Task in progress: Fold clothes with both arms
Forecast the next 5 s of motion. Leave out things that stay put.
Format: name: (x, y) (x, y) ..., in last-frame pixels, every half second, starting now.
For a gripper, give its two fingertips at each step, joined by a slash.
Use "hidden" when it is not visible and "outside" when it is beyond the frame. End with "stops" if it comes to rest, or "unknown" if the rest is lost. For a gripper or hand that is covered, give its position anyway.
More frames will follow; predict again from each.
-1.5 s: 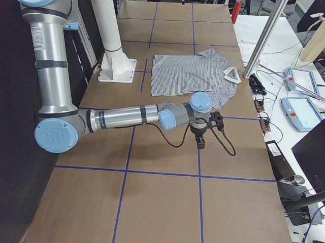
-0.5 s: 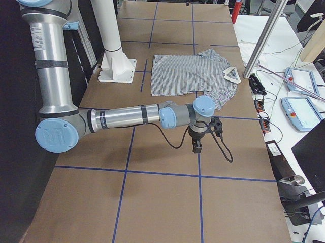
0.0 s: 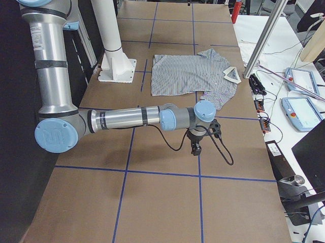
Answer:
robot's left gripper: (190, 3)/(188, 7) (190, 9)/(187, 12) (191, 12)/(187, 15) (191, 12)/(188, 15) (191, 12)/(188, 15) (192, 13)/(188, 16) (192, 13)/(188, 16) (191, 13)/(188, 16) (190, 14)/(187, 16) (192, 14)/(188, 16) (197, 24)/(194, 26)
robot's right gripper: (189, 136)/(193, 152) (204, 118)/(207, 132) (216, 101)/(217, 112) (219, 103)/(217, 113) (218, 105)/(216, 113) (219, 105)/(217, 113) (218, 107)/(218, 107) (215, 93)/(215, 93) (215, 81)/(215, 81) (221, 77)/(221, 79) (222, 70)/(220, 78)

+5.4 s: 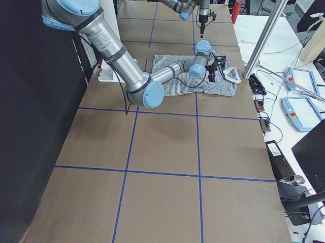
robot's left gripper: (202, 35)/(201, 39) (208, 43)/(209, 47) (209, 47)/(209, 51) (210, 48)/(211, 52) (212, 51)/(212, 51) (213, 48)/(213, 51) (212, 48)/(212, 52) (211, 50)/(212, 53) (214, 51)/(214, 52) (212, 53)/(212, 53) (214, 47)/(214, 49)
robot's right gripper: (216, 71)/(214, 82) (210, 74)/(208, 85) (209, 74)/(207, 85) (208, 74)/(207, 85) (208, 75)/(206, 86) (208, 75)/(206, 86) (207, 75)/(205, 86) (206, 74)/(205, 85) stops

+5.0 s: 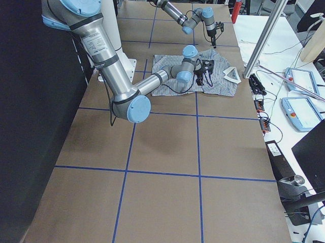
robot's left gripper: (215, 47)/(215, 49) (211, 50)/(211, 53) (211, 52)/(211, 52) (214, 53)/(214, 54) (211, 61)/(211, 61) (214, 62)/(214, 62) (208, 54)/(209, 57) (194, 46)/(194, 48) (191, 45)/(191, 48) stops
robot's right gripper: (205, 74)/(203, 85) (205, 73)/(203, 84) (205, 73)/(203, 84) (205, 73)/(203, 84) (205, 74)/(202, 85) (204, 74)/(202, 85) (196, 74)/(193, 85) (168, 79)/(162, 88) (156, 86)/(149, 95) (156, 89)/(149, 97) (156, 91)/(150, 97)

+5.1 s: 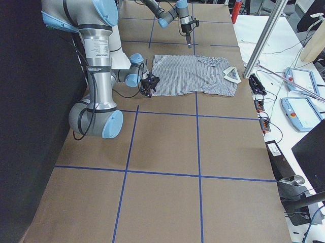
robot's left gripper: (190, 47)/(190, 49) (190, 47)/(190, 49) (189, 47)/(189, 50) (181, 51)/(182, 53) (160, 53)/(161, 56) (153, 55)/(154, 58) (154, 55)/(155, 58) (155, 56)/(155, 57) (154, 54)/(154, 54) (150, 50)/(150, 50) (151, 47)/(151, 47)
robot's right gripper: (155, 92)/(150, 97) (155, 93)/(151, 97) (154, 93)/(153, 94) (154, 91)/(154, 91) (154, 89)/(154, 89) (154, 89)/(154, 89) (154, 89)/(154, 89) (154, 89)/(154, 89) (152, 89)/(152, 90) (144, 87)/(144, 87) (146, 83)/(146, 83)

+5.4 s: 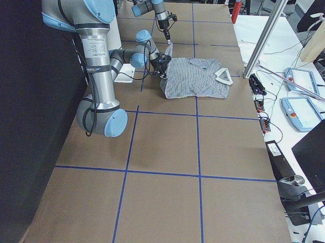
striped polo shirt: (194, 76) (200, 78) (203, 79) stops
robot's left gripper: (170, 45)/(170, 45) (193, 47)/(193, 47) (204, 51)/(204, 51) (206, 53)/(206, 53) (208, 53)/(208, 53) (210, 53)/(210, 53) (210, 54)/(210, 54) (210, 53)/(212, 55) stops
robot's right gripper: (166, 77)/(166, 77) (195, 81)/(195, 81) (215, 88)/(215, 88) (218, 94)/(218, 94) (220, 95)/(219, 95) (220, 95)/(220, 95) (219, 97)/(219, 97) (221, 93)/(218, 97) (215, 88)/(208, 97) (196, 91)/(188, 100) (190, 93)/(183, 101)

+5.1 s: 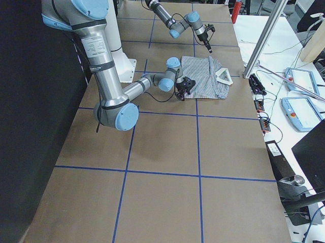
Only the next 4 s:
striped polo shirt: (205, 78) (199, 80) (193, 81) (182, 83) (168, 86) stops
robot's left gripper: (210, 51)/(211, 54) (210, 51)/(211, 54) (209, 51)/(211, 53) (206, 51)/(207, 53) (191, 55)/(192, 56) (172, 56)/(173, 57) (167, 59)/(169, 62) (168, 61)/(169, 63) (175, 58)/(175, 58)
robot's right gripper: (189, 93)/(183, 101) (186, 95)/(186, 96) (181, 91)/(181, 91) (153, 81)/(152, 81) (137, 80)/(134, 81) (149, 73)/(140, 79) (155, 74)/(145, 80) stops

